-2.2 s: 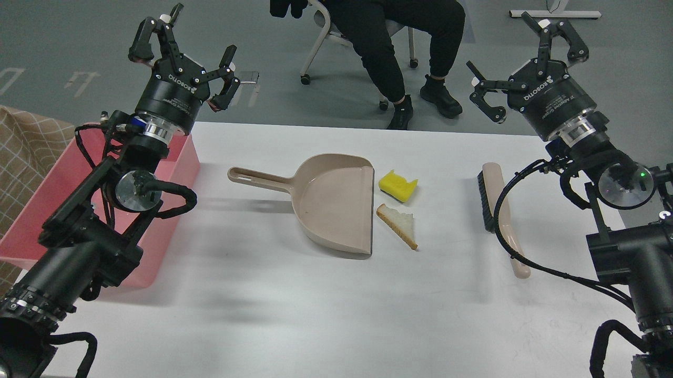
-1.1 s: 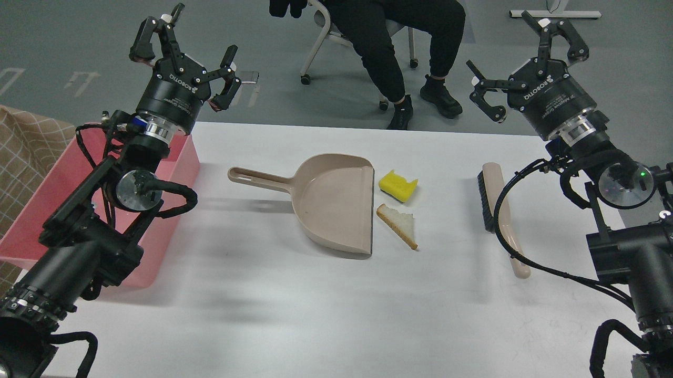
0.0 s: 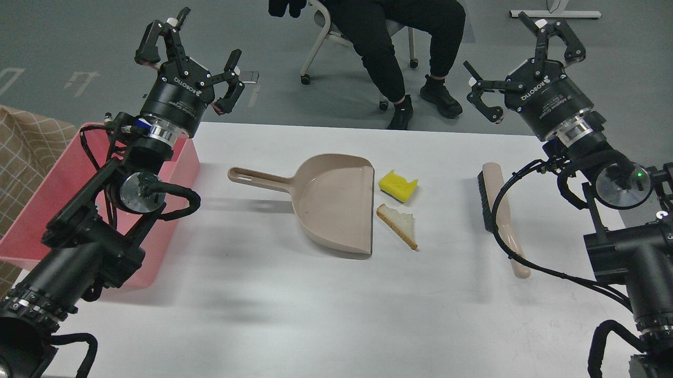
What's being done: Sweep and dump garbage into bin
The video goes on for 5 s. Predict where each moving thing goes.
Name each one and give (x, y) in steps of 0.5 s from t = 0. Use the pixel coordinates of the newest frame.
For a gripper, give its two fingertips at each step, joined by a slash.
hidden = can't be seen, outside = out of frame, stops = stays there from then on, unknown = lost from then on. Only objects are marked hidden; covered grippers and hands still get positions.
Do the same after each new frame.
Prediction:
robot's left gripper: (189, 9)/(237, 47) (200, 4)/(233, 47) (201, 22)/(213, 63) (191, 59)/(193, 96) (197, 107)/(198, 141) (229, 147)/(224, 176) (241, 167)/(233, 193) (245, 164)/(236, 190) (255, 166)/(244, 190) (257, 160)/(246, 181) (264, 159)/(254, 178)

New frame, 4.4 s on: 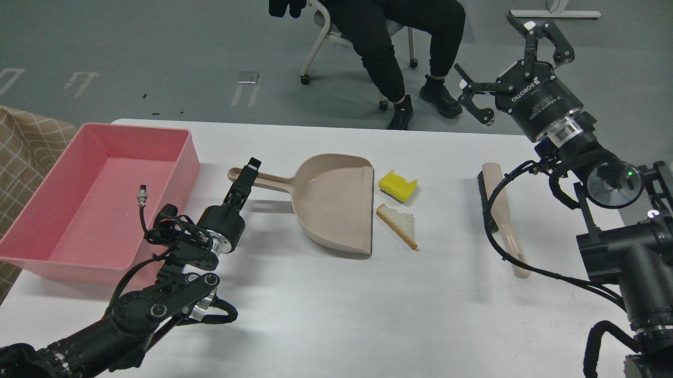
robot's left gripper: (259, 160)/(248, 182) (263, 158)/(253, 178) (267, 162)/(259, 175) (263, 166)/(261, 171) (268, 172)/(268, 172) stops
robot's right gripper: (511, 17)/(461, 62) (511, 16)/(461, 60) (511, 15)/(460, 60) (510, 15)/(460, 60) (511, 17)/(461, 61) (476, 47)/(441, 97) (464, 87)/(463, 135) (486, 141)/(514, 167) (507, 188)/(546, 202) (502, 197)/(540, 204) (500, 232)/(536, 236)

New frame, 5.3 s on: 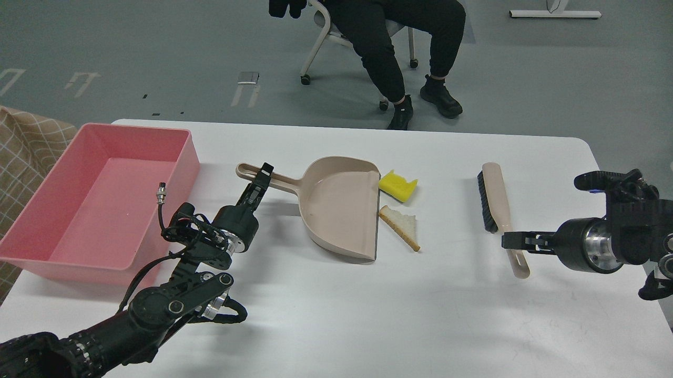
beige hand brush with black bristles: (500, 213) (500, 213) (500, 213) (492, 216) (481, 215) (464, 216) (444, 222) (419, 227) (389, 228) (368, 226) (371, 224)
yellow and green sponge piece: (399, 187) (399, 187) (399, 187) (399, 187) (399, 187) (399, 187) (399, 187) (382, 190) (354, 193) (332, 193) (335, 191)
triangular bread slice: (402, 226) (402, 226) (402, 226) (402, 226) (402, 226) (402, 226) (402, 226) (389, 227) (365, 229) (339, 235) (336, 234)
robot's right gripper: (503, 242)/(536, 247) (490, 243)/(518, 247) (489, 248)/(512, 252) (494, 255)/(498, 256) (489, 257)/(489, 257) (471, 255)/(471, 255) (453, 264)/(453, 264) (425, 272)/(425, 272) (393, 275)/(393, 275) (368, 275)/(368, 275) (370, 273)/(370, 273)

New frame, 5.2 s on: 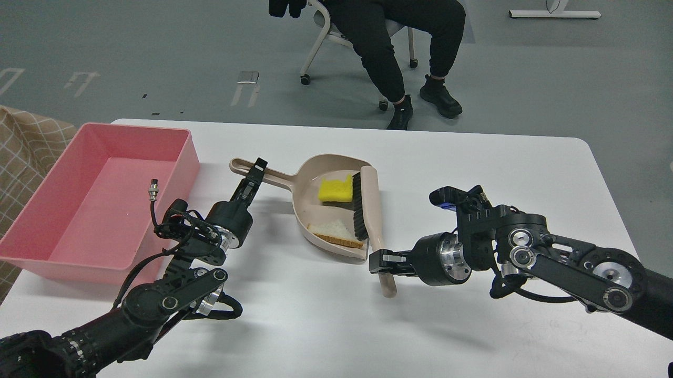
beige hand brush with black bristles: (372, 224) (370, 215) (355, 208) (341, 200) (354, 199) (368, 208) (338, 216) (317, 204) (322, 187) (363, 161) (417, 151)
yellow and green sponge piece: (336, 190) (337, 182) (326, 176) (315, 169) (323, 168) (337, 175) (319, 186) (324, 195) (329, 204) (325, 201) (321, 197)
robot's right gripper: (374, 271)/(374, 271) (381, 260)/(381, 260) (357, 247)/(357, 247) (345, 249)/(345, 249) (369, 249)/(369, 249) (381, 261)/(381, 261) (344, 265)/(344, 265) (323, 258)/(323, 258) (323, 244)/(323, 244) (365, 214)/(365, 214) (420, 199)/(420, 199)

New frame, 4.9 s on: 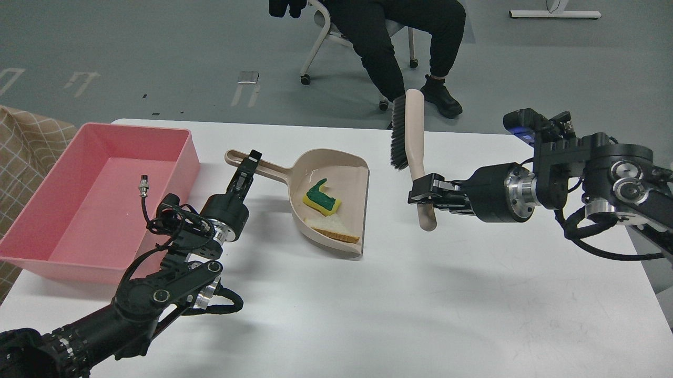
beige dustpan: (319, 195) (314, 184) (304, 167) (267, 127) (223, 107) (171, 98) (120, 99) (89, 111) (58, 124) (51, 127) (56, 120)
beige hand brush with black bristles: (412, 150) (447, 155) (458, 162) (461, 163) (458, 163) (455, 165) (452, 166) (448, 167) (444, 168) stops
yellow and green sponge piece: (322, 198) (318, 187) (308, 172) (274, 134) (234, 114) (185, 105) (139, 105) (104, 118) (70, 131) (70, 135) (96, 132)
triangular bread slice: (333, 229) (330, 217) (323, 203) (290, 163) (249, 144) (195, 136) (145, 138) (112, 149) (79, 161) (71, 166) (78, 166)
robot's left gripper: (258, 155)/(258, 155) (253, 146)/(253, 146) (240, 134)/(240, 134) (198, 99)/(198, 99) (145, 69)/(145, 69) (95, 58)/(95, 58) (22, 64)/(22, 64) outside outside outside outside
robot's right gripper: (416, 200)/(416, 200) (444, 202)/(444, 202) (453, 207)/(453, 207) (456, 209)/(456, 209) (453, 209)/(453, 209) (450, 212)/(450, 212) (447, 211)/(447, 211) (440, 212)/(440, 212) stops

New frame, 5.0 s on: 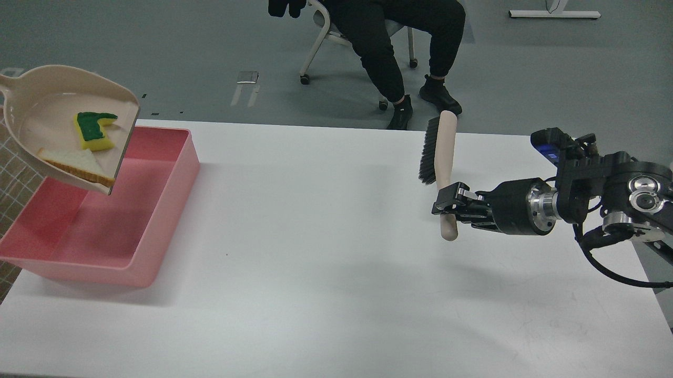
beige dustpan: (57, 120) (42, 122) (32, 126) (58, 87) (145, 70) (224, 106) (278, 153) (293, 180) (294, 195) (298, 201) (303, 204)
beige hand brush with black bristles: (441, 167) (441, 166) (442, 166) (437, 167) (450, 167) (466, 174) (476, 180) (472, 185) (460, 191) stops
yellow and green sponge piece: (95, 130) (135, 168) (157, 188) (157, 188) (157, 188) (157, 188) hidden (157, 188) stops
triangular bread slice: (77, 165) (103, 198) (120, 186) (109, 192) (109, 192) (109, 192) hidden (109, 192) stops
robot's left gripper: outside outside outside outside outside (154, 55)/(154, 55) (200, 108)/(200, 108) (224, 140)/(224, 140) (230, 158)/(230, 158) (234, 166)/(234, 166) (239, 170)/(239, 170)
robot's right gripper: (436, 212)/(436, 212) (437, 212)/(437, 212) (437, 211)/(437, 211) (433, 212)/(433, 212) (444, 211)/(444, 211) (461, 215)/(461, 215) (470, 223)/(470, 223) (464, 226)/(464, 226) (453, 232)/(453, 232) stops

